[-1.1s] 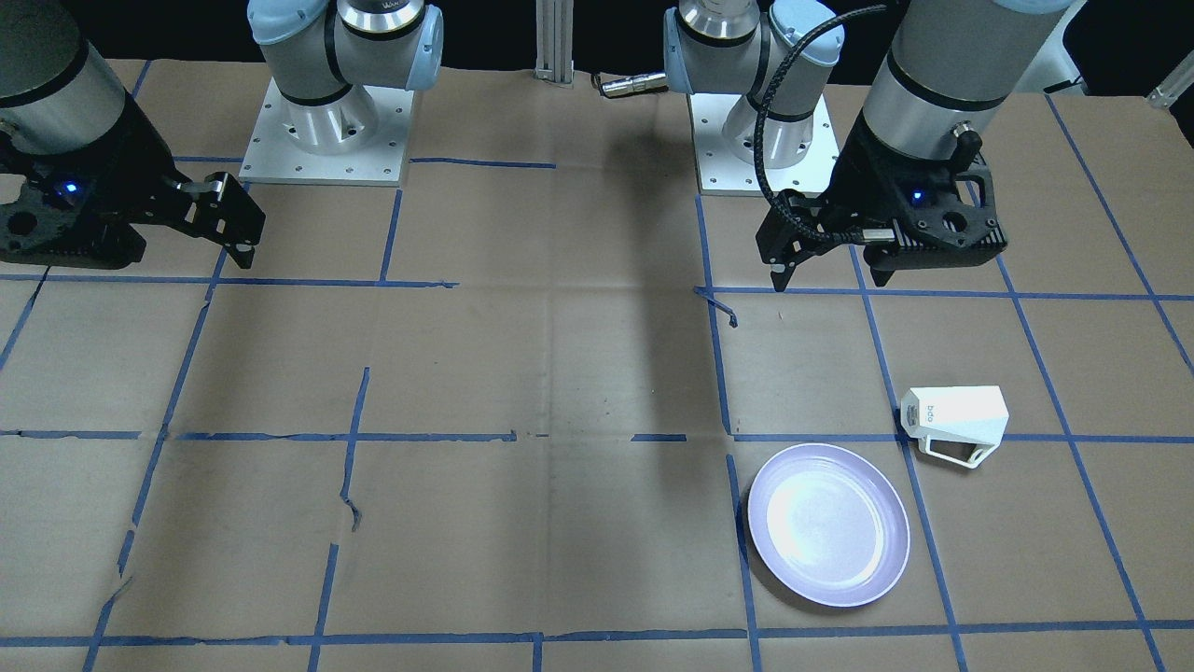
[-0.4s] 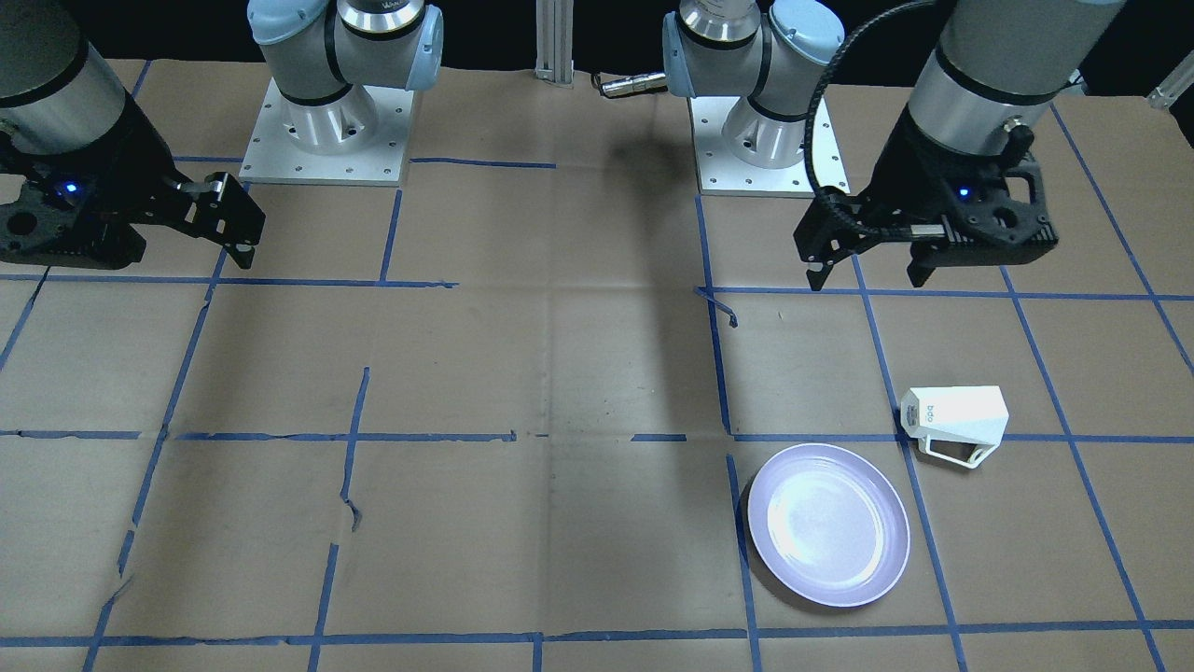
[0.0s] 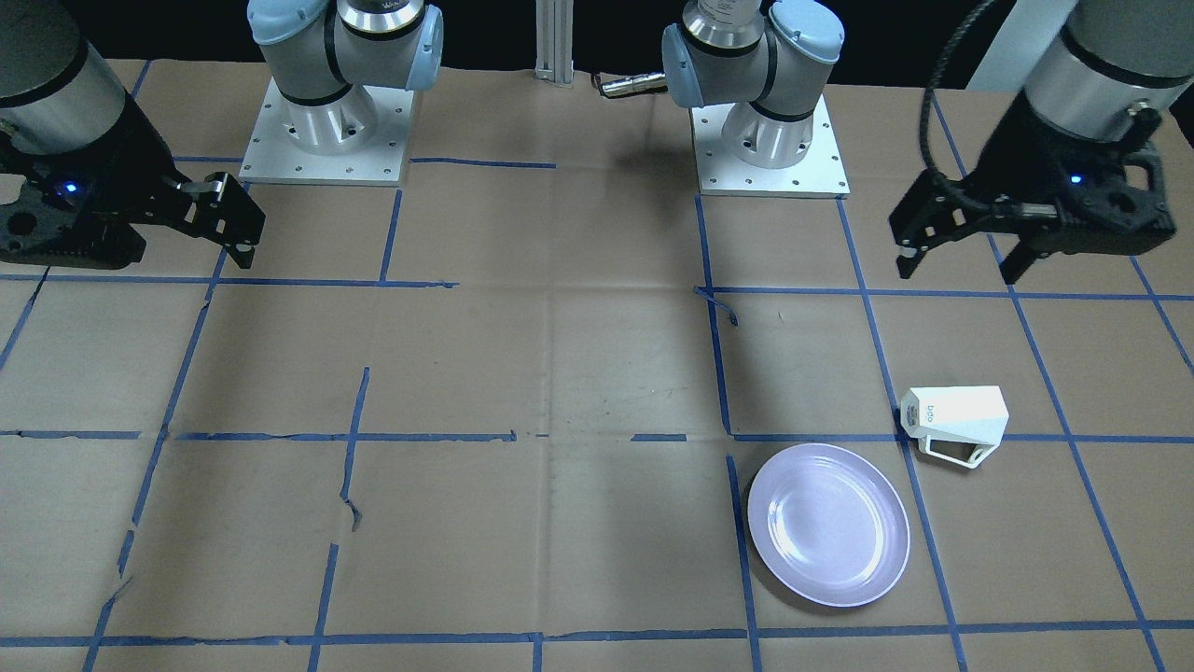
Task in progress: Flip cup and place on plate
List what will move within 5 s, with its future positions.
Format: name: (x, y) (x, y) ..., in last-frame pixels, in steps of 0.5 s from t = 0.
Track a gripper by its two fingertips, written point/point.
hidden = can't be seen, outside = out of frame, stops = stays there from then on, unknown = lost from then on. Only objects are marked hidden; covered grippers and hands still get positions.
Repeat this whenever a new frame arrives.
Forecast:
white faceted cup: (955, 418) (955, 418) (955, 418) (955, 418) (955, 418) (954, 417) (961, 414) (973, 411) (937, 464) (895, 507) (861, 511)
robot's left gripper: (998, 279)/(903, 275) (1115, 312)/(1035, 304) (1112, 378)/(1061, 357) (1063, 420)/(1029, 392) (997, 425)/(976, 398) (973, 413)/(961, 395) (982, 400)/(980, 398) (984, 397)/(981, 395) (932, 441)/(926, 440) (859, 498)/(852, 495) (820, 500)/(813, 497)

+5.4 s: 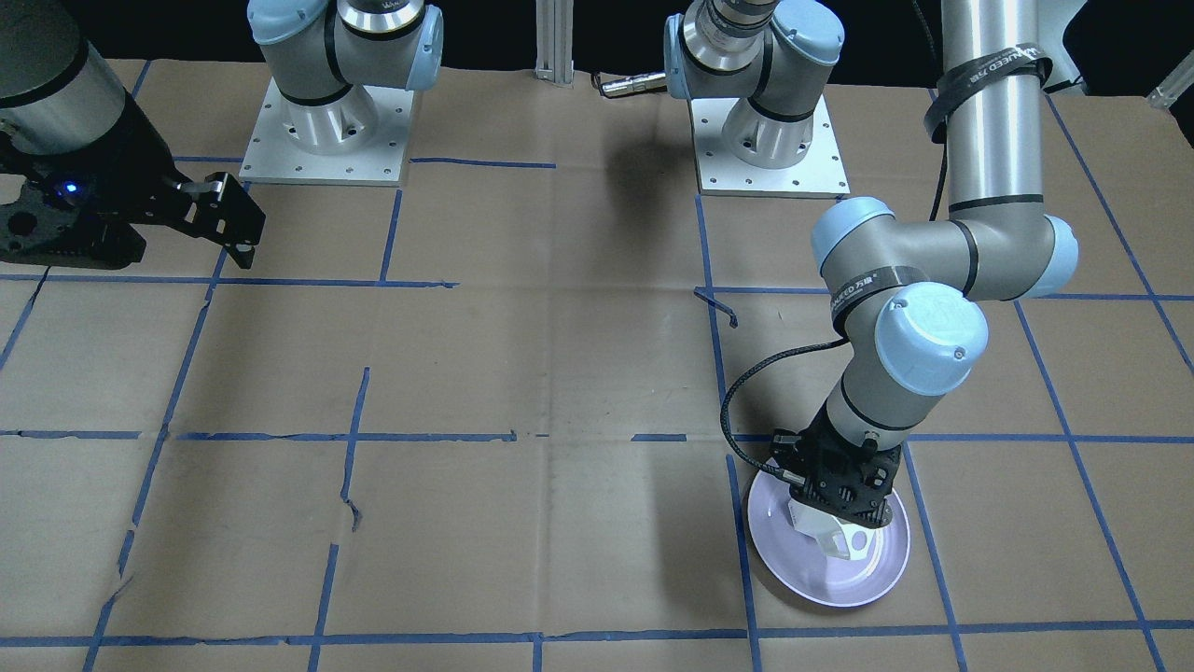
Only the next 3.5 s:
robot's left gripper: (813, 495)/(806, 492) (843, 496)/(803, 482) (876, 464)/(796, 446) (875, 351)/(783, 344) (873, 287)/(777, 281) (872, 268)/(777, 263) (860, 242)/(770, 239) (859, 242)/(769, 239)

